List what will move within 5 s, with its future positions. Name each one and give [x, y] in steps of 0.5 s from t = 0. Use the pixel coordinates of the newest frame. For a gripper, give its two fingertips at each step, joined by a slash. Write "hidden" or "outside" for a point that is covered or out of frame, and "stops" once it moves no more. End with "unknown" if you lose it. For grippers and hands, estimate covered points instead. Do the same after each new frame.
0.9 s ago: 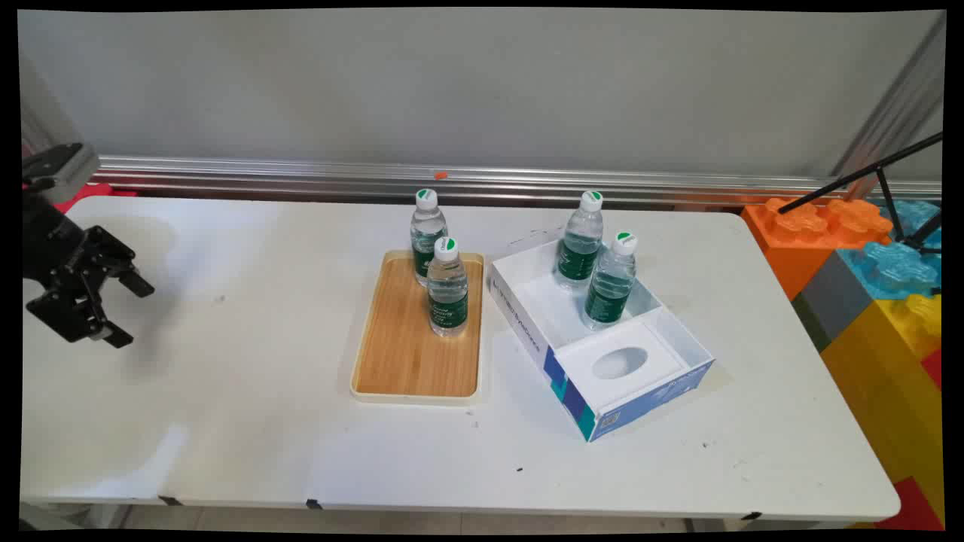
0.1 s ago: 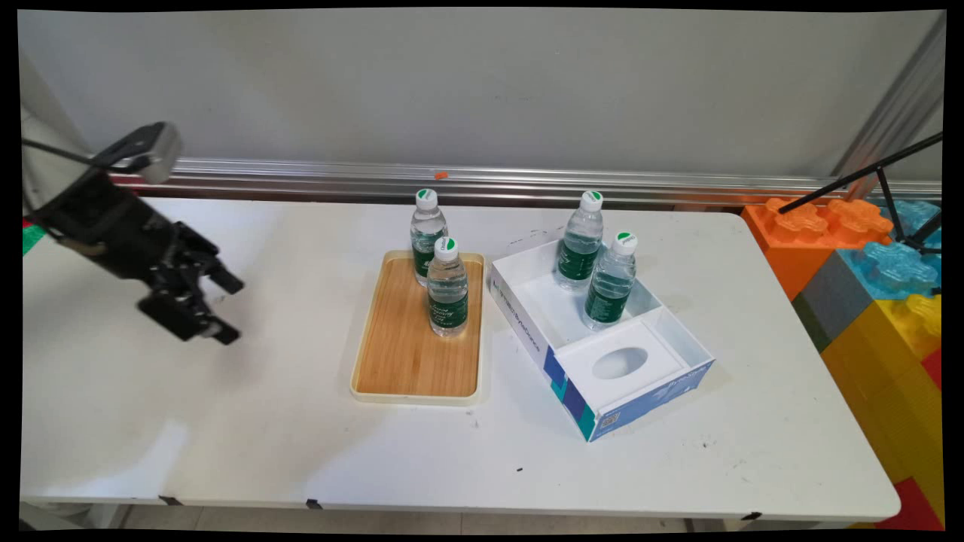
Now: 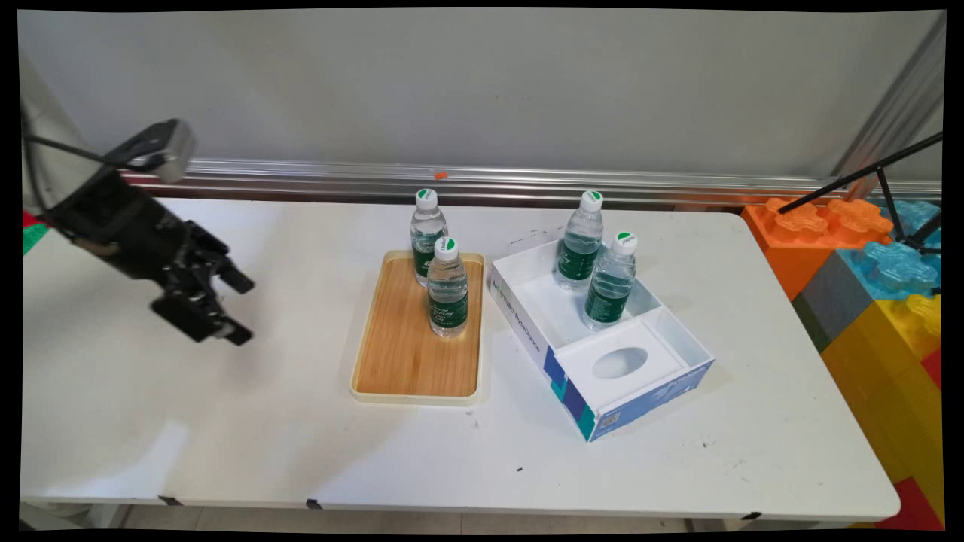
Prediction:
water bottle with green label: [610, 283] [610, 283] [610, 283] [610, 283] [610, 283] [610, 283] [611, 281] [617, 250] [577, 229] [493, 232] [417, 235]
black robot gripper: [247, 339]/[252, 288] [364, 325]/[351, 271] [488, 290]/[464, 242] [544, 298]/[526, 253] [600, 306]/[588, 264] [632, 309]/[622, 270] [631, 303]/[622, 270] [639, 266]/[629, 237] [600, 245]/[591, 213] [509, 252]/[507, 214] [429, 257]/[431, 217]

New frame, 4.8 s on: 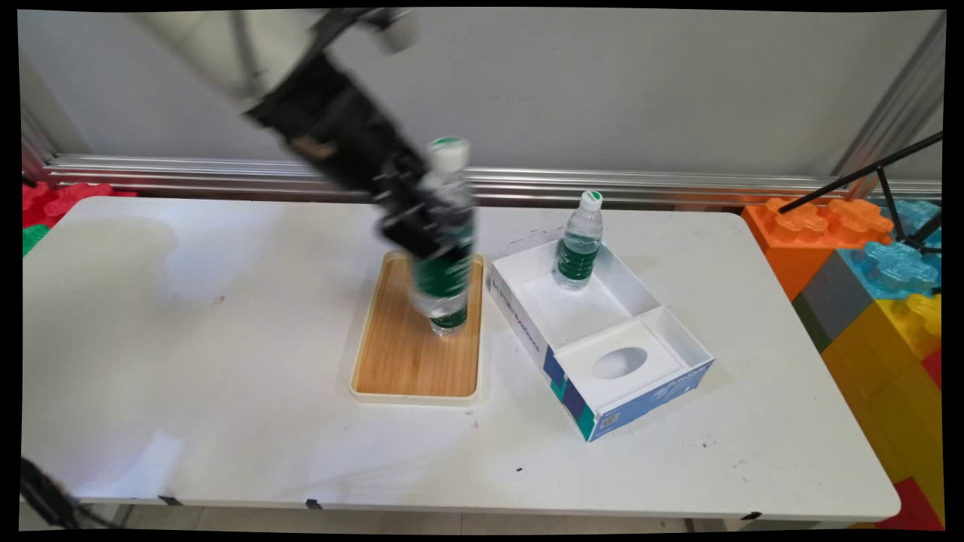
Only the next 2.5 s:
water bottle with green label: [443, 233] [379, 238] [355, 233] [366, 231] [378, 241] [387, 253]
black robot gripper: [455, 256]/[456, 215] [389, 258]/[392, 218] [363, 249]/[366, 213] [373, 246]/[376, 212] [383, 256]/[386, 223] [392, 267]/[395, 235]

